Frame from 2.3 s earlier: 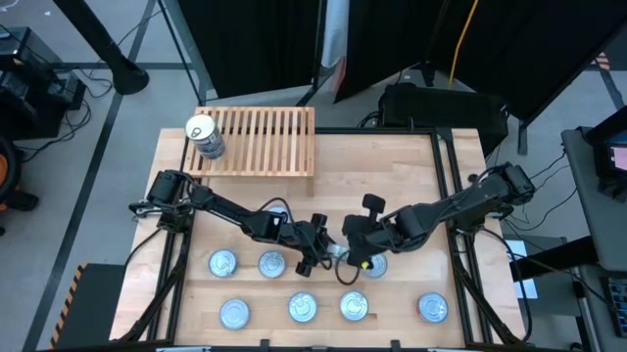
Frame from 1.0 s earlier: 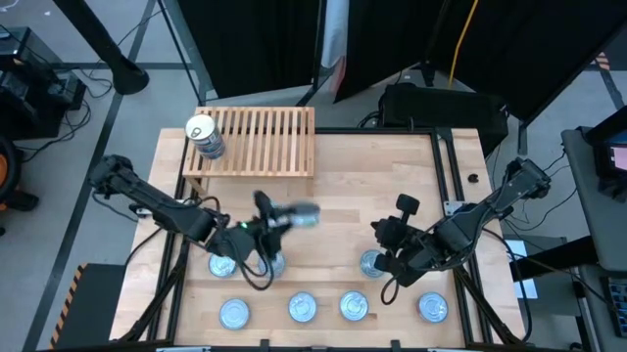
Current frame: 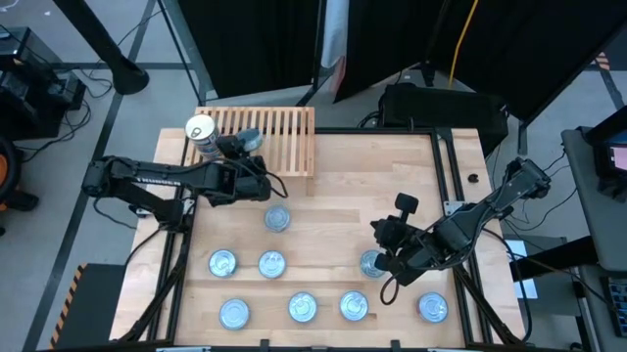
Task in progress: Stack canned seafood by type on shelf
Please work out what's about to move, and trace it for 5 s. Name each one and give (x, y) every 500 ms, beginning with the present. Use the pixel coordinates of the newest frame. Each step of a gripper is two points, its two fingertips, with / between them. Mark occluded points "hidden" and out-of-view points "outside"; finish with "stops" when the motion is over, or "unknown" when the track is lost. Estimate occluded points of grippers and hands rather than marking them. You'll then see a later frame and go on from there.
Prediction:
robot's left gripper: (244, 139)/(247, 148) (239, 137)/(243, 146) (239, 138)/(245, 155) (236, 141)/(242, 160) (235, 144)/(242, 162) (268, 206)/(266, 225) (266, 219)/(265, 238) stops
robot's right gripper: (372, 223)/(372, 223) (372, 223)/(372, 223) (372, 223)/(372, 223) (371, 223)/(371, 223) (371, 223)/(371, 223) (348, 232)/(348, 232) (368, 231)/(368, 231) (389, 236)/(389, 236) (387, 231)/(387, 231) stops

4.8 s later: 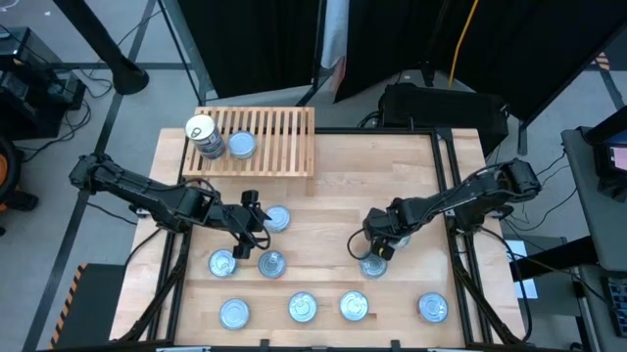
short silver seafood can: (399, 235) (410, 240) (412, 242) (412, 242) (414, 244) (416, 245) hidden (416, 246) (416, 247) (416, 249) (411, 255)
robot's right gripper: (385, 233)/(385, 233) (382, 232)/(382, 232) (397, 233)/(397, 233) (402, 235)/(402, 235) (394, 237)/(394, 237) (389, 238)/(389, 238) (409, 248)/(409, 248) (416, 259)/(416, 259) (417, 256)/(417, 256) (414, 258)/(414, 258) (399, 269)/(399, 269)

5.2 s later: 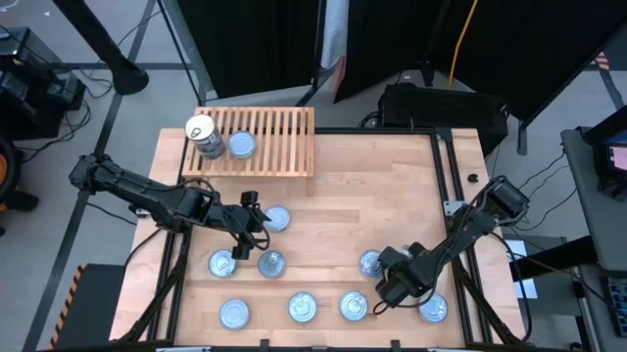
short silver seafood can: (409, 257) (410, 256) hidden hidden (409, 261) (390, 255) (346, 197) (286, 139) (252, 127) (243, 133) (243, 137)
robot's left gripper: (271, 221)/(268, 240) (271, 221)/(268, 240) (271, 223)/(267, 242) (271, 223)/(267, 242) (271, 223)/(268, 242) (274, 224)/(269, 244) (255, 223)/(251, 246) (241, 202)/(244, 225) (232, 203)/(233, 225) stops
robot's right gripper: (396, 271)/(396, 271) (401, 258)/(401, 258) (414, 257)/(421, 245) (416, 260)/(426, 246) (413, 266)/(418, 259) (401, 270)/(405, 262) (349, 201)/(355, 191) (291, 143)/(295, 134) (257, 129)/(261, 125) (244, 133)/(247, 130) (248, 137)/(251, 133)

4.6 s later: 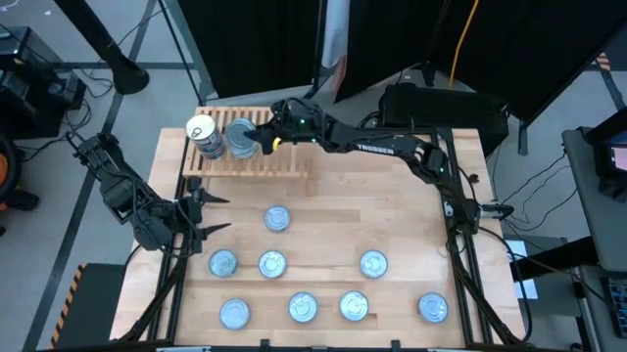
short silver seafood can: (241, 134) (244, 138) (246, 135) (245, 137) (243, 140) (264, 159) (274, 170) stops
robot's left gripper: (230, 202)/(231, 224) (230, 203)/(231, 224) (231, 203)/(232, 224) (231, 203)/(232, 224) (231, 203)/(232, 224) (230, 203)/(231, 224) (231, 204)/(232, 225) (233, 205)/(234, 227) (233, 205)/(234, 226) (233, 205)/(234, 226) (233, 190)/(239, 210)
robot's right gripper: (245, 133)/(249, 130) (248, 137)/(252, 133) (249, 132)/(254, 128) (249, 132)/(256, 125) (247, 134)/(255, 125) (248, 137)/(256, 125) (286, 190)/(288, 174) (276, 198)/(277, 180) (275, 185)/(274, 171) stops

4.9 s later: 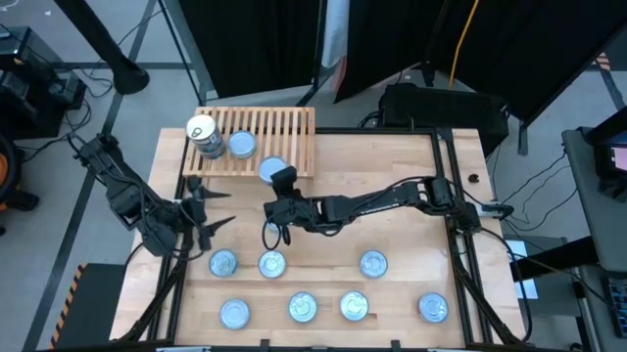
short silver seafood can: (273, 170) (269, 179) (264, 187) (262, 191) (261, 191) (260, 192) (252, 169) (244, 143) stops
robot's left gripper: (232, 195)/(236, 216) (240, 182)/(249, 201) (252, 189)/(257, 205) (256, 195)/(258, 205) (257, 193)/(259, 202) (257, 194)/(258, 200) (253, 178)/(255, 185) (242, 139)/(245, 148) (239, 140)/(242, 149) (238, 137)/(242, 152) (237, 133)/(245, 152)
robot's right gripper: (274, 182)/(273, 176) (268, 183)/(267, 176) (264, 202)/(263, 194) (264, 205)/(263, 197) (264, 206)/(262, 198) (265, 204)/(264, 194) (304, 199)/(305, 179) (345, 206)/(350, 188) stops

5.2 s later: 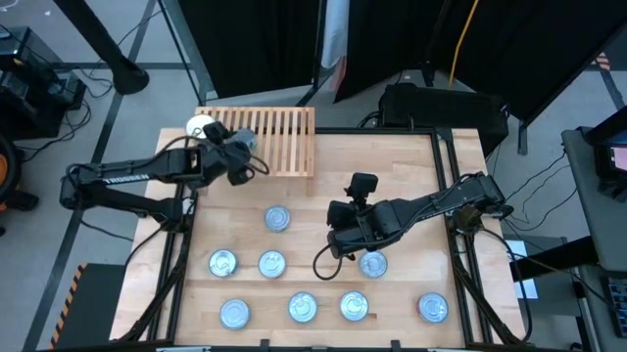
robot's left gripper: (237, 132)/(245, 151) (239, 136)/(248, 156) (234, 128)/(244, 148) (264, 178)/(264, 198) (264, 207)/(263, 219) (265, 218)/(265, 221) (268, 224)/(268, 225) (271, 225)/(271, 225) (263, 220)/(263, 220) (263, 217)/(264, 225) (270, 215)/(270, 231)
robot's right gripper: (342, 204)/(345, 189) (342, 204)/(345, 189) (342, 204)/(345, 189) (327, 218)/(328, 203) (298, 230)/(297, 218) (290, 234)/(289, 227) (288, 226)/(288, 221) (289, 222)/(289, 222) (292, 222)/(292, 222) (298, 223)/(298, 223) (299, 223)/(299, 223)

